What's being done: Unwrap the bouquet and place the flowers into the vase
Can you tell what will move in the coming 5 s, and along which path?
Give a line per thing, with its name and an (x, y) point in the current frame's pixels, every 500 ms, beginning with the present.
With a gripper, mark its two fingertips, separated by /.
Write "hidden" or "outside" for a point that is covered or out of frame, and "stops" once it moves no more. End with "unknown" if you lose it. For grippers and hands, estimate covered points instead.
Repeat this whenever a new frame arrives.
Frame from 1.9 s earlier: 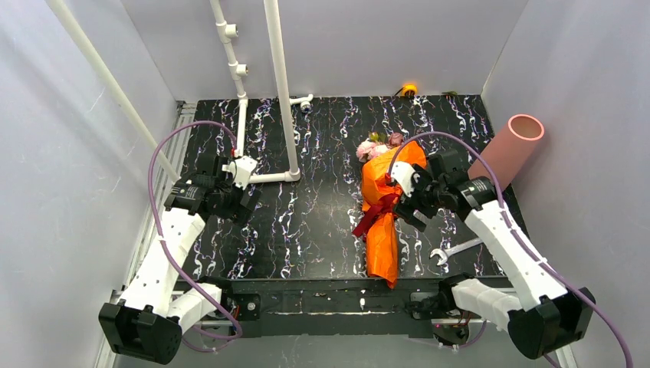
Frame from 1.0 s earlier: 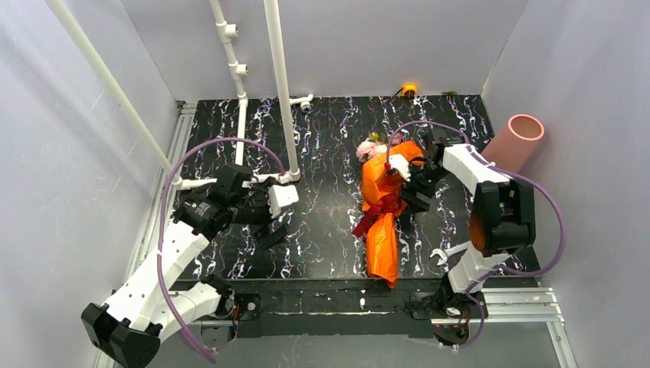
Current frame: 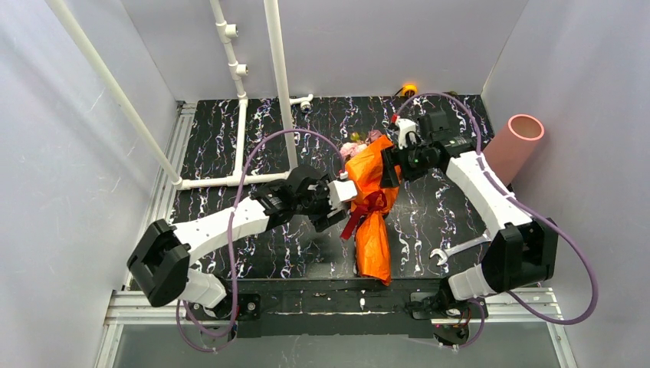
orange-wrapped flower bouquet: (372, 200) (373, 200) (378, 199) (384, 198) (386, 195) (385, 190) (387, 186) (382, 184) (360, 185) stops
red ribbon: (366, 209) (367, 209) (375, 210) (384, 211) (389, 211) (389, 210) (387, 206) (375, 199) (357, 197) stops
robot's left gripper: (334, 201)/(340, 221) (348, 204)/(349, 216) (367, 189)/(368, 202) (372, 182)/(372, 195) (364, 173)/(365, 186) (363, 167)/(365, 181) (362, 165)/(366, 183) (350, 165)/(355, 188) (336, 187)/(342, 209) (331, 197)/(336, 213) (333, 198)/(338, 216)
robot's right gripper: (382, 184)/(401, 176) (398, 184)/(402, 183) (371, 190)/(372, 190) (377, 177)/(388, 176) (393, 163)/(413, 156) (397, 191)/(414, 178) (402, 191)/(402, 191) (378, 198)/(378, 198) (372, 183)/(383, 195) (382, 180)/(400, 181) (362, 200)/(374, 199)

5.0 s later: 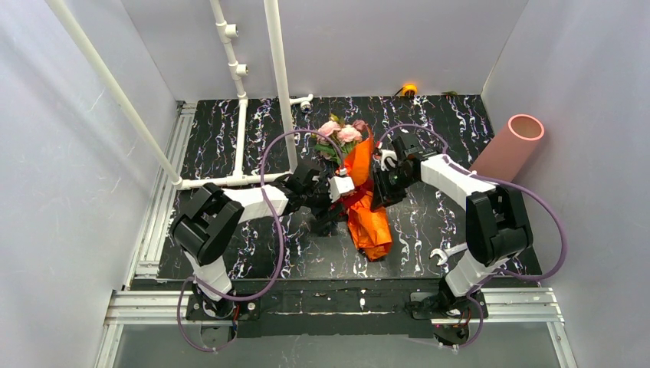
orange-wrapped flower bouquet: (359, 186) (365, 190) (355, 195) (354, 197) (353, 199) (352, 201) stops
red ribbon: (354, 197) (360, 195) (340, 208) (344, 211) (350, 213) (355, 216) stops
robot's left gripper: (334, 200)/(339, 217) (347, 205)/(347, 205) (354, 194)/(354, 194) (336, 207)/(339, 221) (327, 216)/(329, 232) (334, 218)/(338, 238) (332, 218)/(337, 235) (322, 227)/(322, 227) (310, 214)/(310, 214) (304, 211)/(304, 211) (286, 208)/(286, 208)
robot's right gripper: (371, 208)/(377, 207) (378, 213)/(382, 213) (367, 212)/(376, 211) (378, 215)/(389, 209) (362, 198)/(371, 191) (366, 200)/(374, 193) (371, 213)/(375, 208) (375, 212)/(375, 212) (383, 213)/(383, 213) (389, 216)/(389, 216) (412, 225)/(412, 225)

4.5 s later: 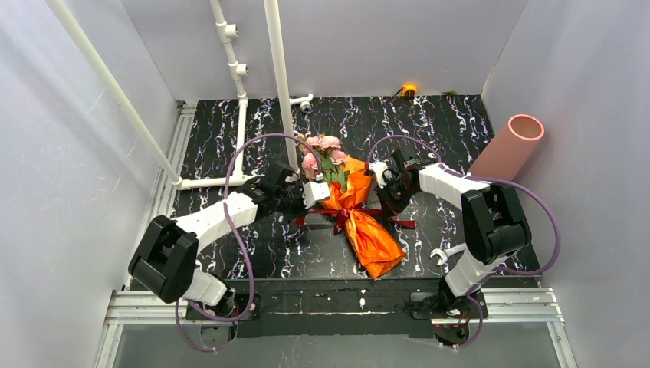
orange-wrapped flower bouquet: (352, 202) (349, 203) (345, 204) (342, 204) stops
red ribbon: (351, 215) (356, 215) (360, 216) (363, 217) (363, 218) (362, 217) (356, 213) (342, 208) (338, 207) (341, 212) (338, 218)
robot's left gripper: (308, 212)/(308, 212) (287, 208)/(287, 208) (292, 201)/(295, 222) (314, 210)/(314, 227) (315, 214)/(315, 214) (315, 205)/(315, 205) (305, 187)/(305, 187) (286, 155)/(286, 155) (273, 182)/(273, 182) (272, 211)/(272, 211) (283, 204)/(288, 227)
robot's right gripper: (385, 216)/(385, 216) (404, 223)/(404, 223) (401, 231)/(409, 218) (356, 200)/(363, 191) (327, 188)/(333, 185) (332, 195)/(334, 193) (332, 195)/(334, 193) (332, 194)/(334, 192) (330, 195)/(335, 191) (326, 184)/(341, 175) (368, 211)/(379, 198)

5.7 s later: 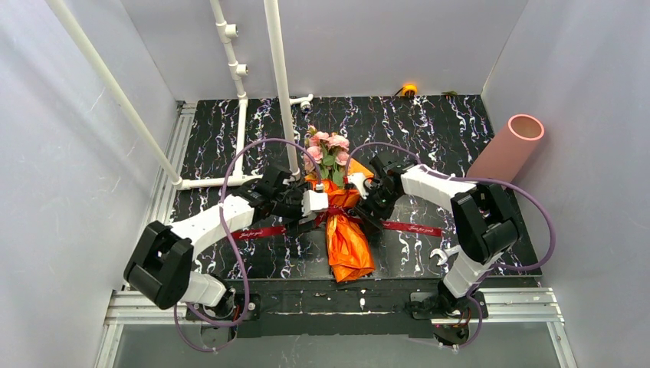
robot's left gripper: (311, 207)/(312, 229) (303, 219)/(303, 227) (271, 219)/(271, 220) (319, 201)/(319, 216) (327, 208)/(327, 214) (309, 202)/(309, 202) (300, 214)/(300, 214) (303, 216)/(303, 216) (304, 216)/(304, 216) (313, 204)/(313, 204) (311, 204)/(311, 204)
robot's right gripper: (368, 234)/(376, 219) (383, 226)/(383, 226) (417, 229)/(417, 229) (418, 225)/(418, 225) (418, 226)/(418, 226) (421, 233)/(421, 233) (402, 219)/(410, 205) (334, 186)/(338, 182) (329, 200)/(330, 199) stops

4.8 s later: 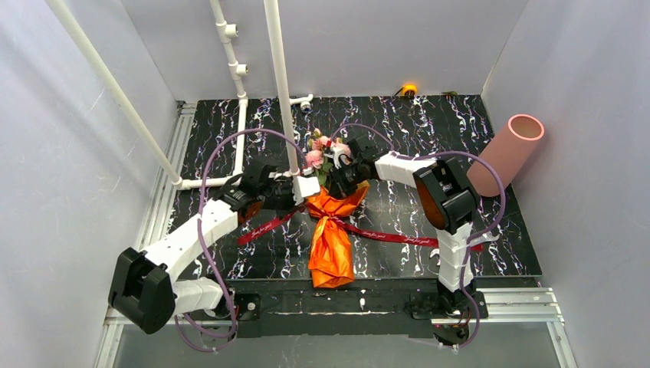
robot's left gripper: (308, 206)/(308, 206) (327, 198)/(327, 198) (302, 205)/(305, 216) (326, 196)/(324, 217) (327, 206)/(327, 206) (325, 208)/(325, 208) (332, 203)/(332, 203) (341, 197)/(341, 197) (367, 205)/(367, 205) (344, 208)/(341, 222) (333, 208)/(333, 208)

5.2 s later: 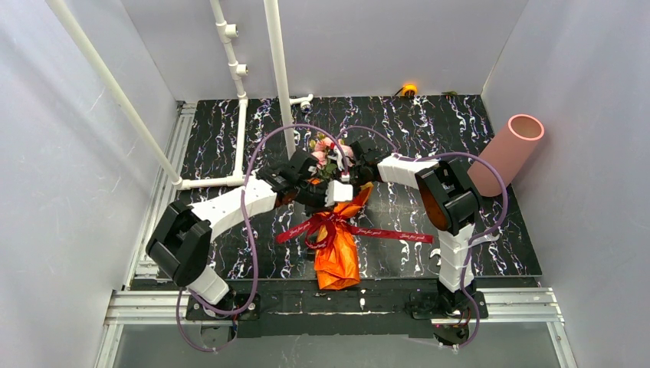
red ribbon: (343, 229) (344, 230) (343, 229) (343, 229) (343, 229) (342, 229) (338, 228) (333, 226) (333, 231) (330, 233) (327, 231)
robot's left gripper: (335, 210)/(335, 211) (338, 216)/(337, 223) (341, 212)/(341, 212) (332, 194)/(334, 210) (346, 210)/(344, 224) (347, 217)/(347, 217) (355, 205)/(355, 205) (329, 206)/(329, 206) (313, 233)/(313, 233) (324, 212)/(323, 219) (333, 214)/(332, 216)

